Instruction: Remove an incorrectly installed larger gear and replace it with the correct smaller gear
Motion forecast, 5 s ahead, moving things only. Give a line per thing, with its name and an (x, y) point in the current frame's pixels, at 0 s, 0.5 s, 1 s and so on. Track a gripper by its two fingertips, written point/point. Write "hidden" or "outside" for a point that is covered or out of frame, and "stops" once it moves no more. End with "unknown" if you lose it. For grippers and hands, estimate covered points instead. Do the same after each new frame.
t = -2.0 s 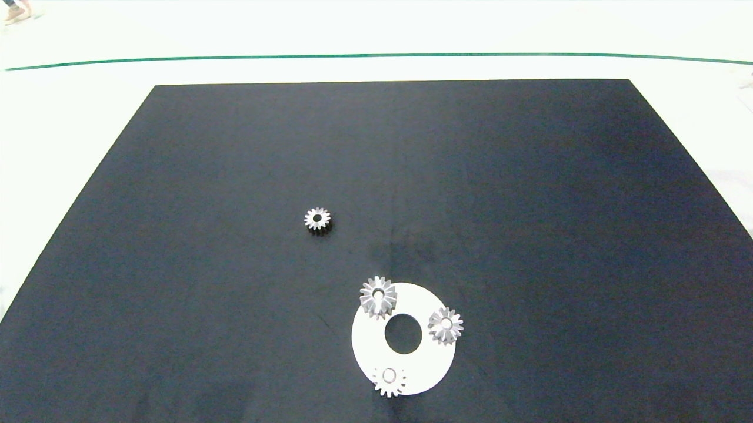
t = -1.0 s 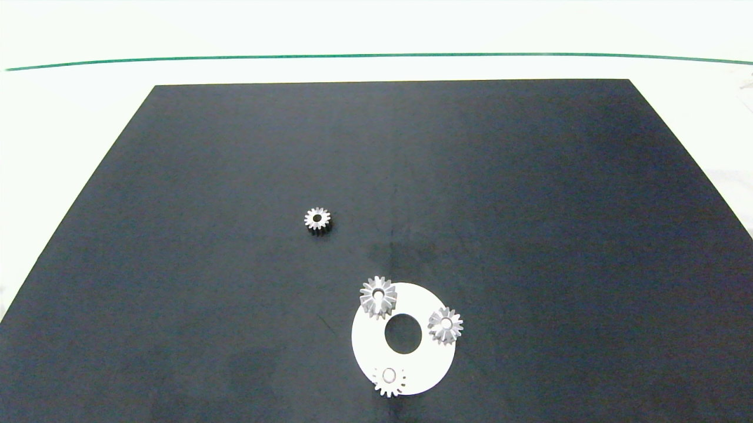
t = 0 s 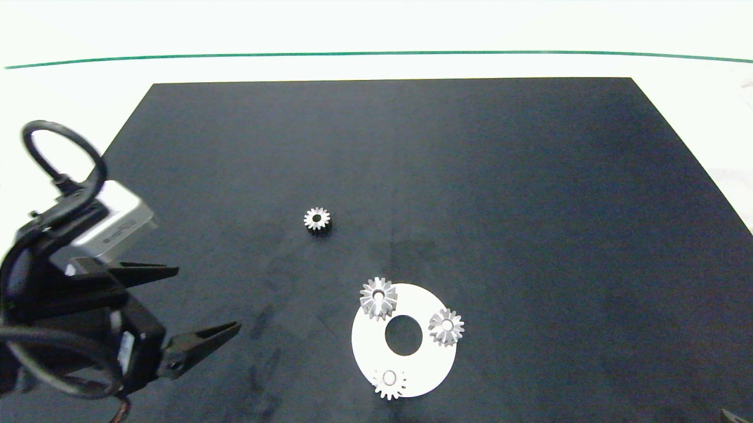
robot's left gripper: (167, 274)/(229, 325) (274, 259)/(332, 306) (319, 264)/(374, 319) (346, 259)/(400, 313) (356, 266)/(407, 319) (359, 273)/(406, 323) (363, 279)/(400, 320) (370, 282)/(399, 315) (372, 285)/(395, 310) (377, 285)/(394, 303) (357, 263)/(376, 281)
robot's right gripper: (735, 409)/outside (732, 418)/outside (732, 420)/outside (730, 422)/outside outside outside outside outside stops

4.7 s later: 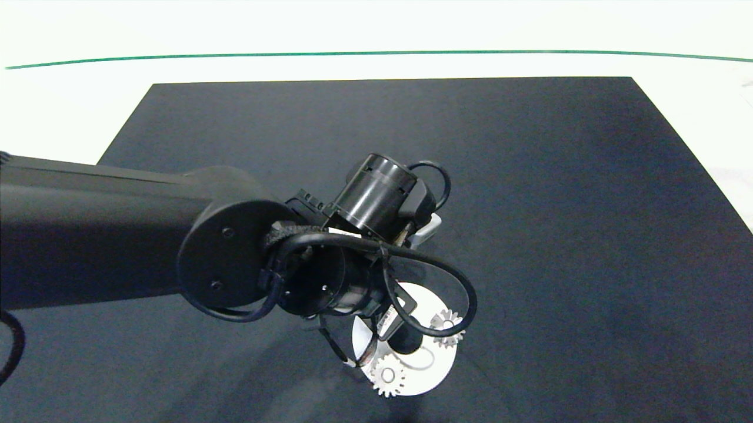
robot's left gripper: (374, 278)/(391, 297) (315, 243)/(334, 260) (249, 266)/(268, 280) (248, 285)/(266, 299) (231, 272)/(282, 311) (230, 207)/(289, 242) (270, 182)/(325, 207) (269, 190)/(321, 213) (273, 201)/(326, 224) (287, 202)/(340, 226) (294, 207)/(346, 232)

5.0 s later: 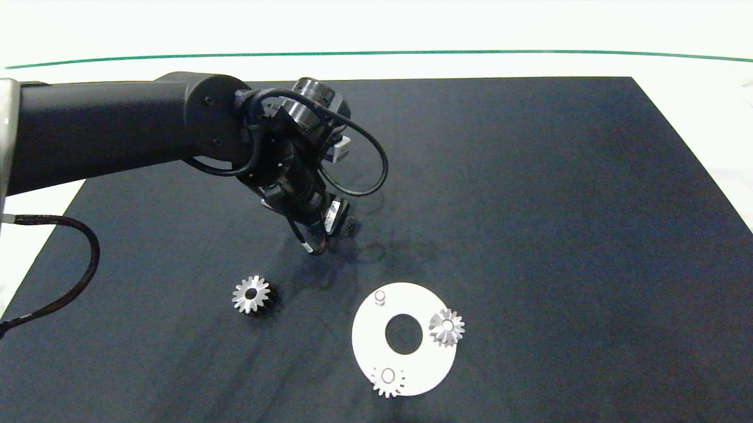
robot's left gripper: (294, 207)/(346, 232) (298, 210)/(343, 232) (302, 212)/(340, 231) (308, 214)/(337, 228) (309, 216)/(330, 226) (312, 219)/(325, 226) (319, 234)/(331, 241) (351, 256)/(365, 267) (365, 271)/(378, 283) (367, 277)/(380, 289) (367, 280)/(379, 291)

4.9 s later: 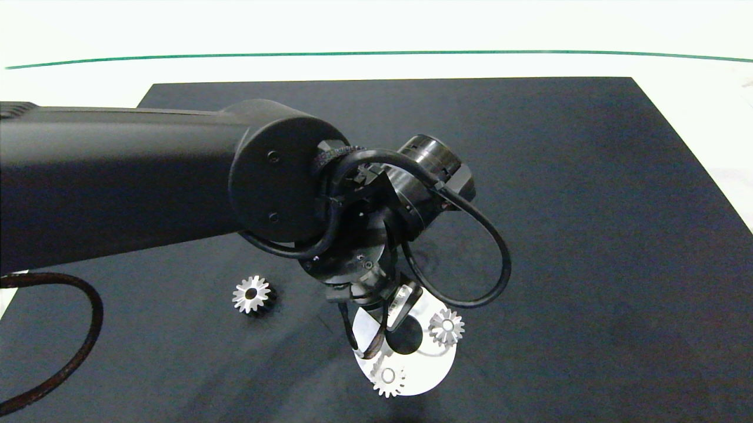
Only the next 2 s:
robot's left gripper: (366, 280)/(379, 291) (372, 283)/(384, 294) (372, 285)/(384, 296) (351, 267)/(405, 317) (295, 245)/(356, 296)

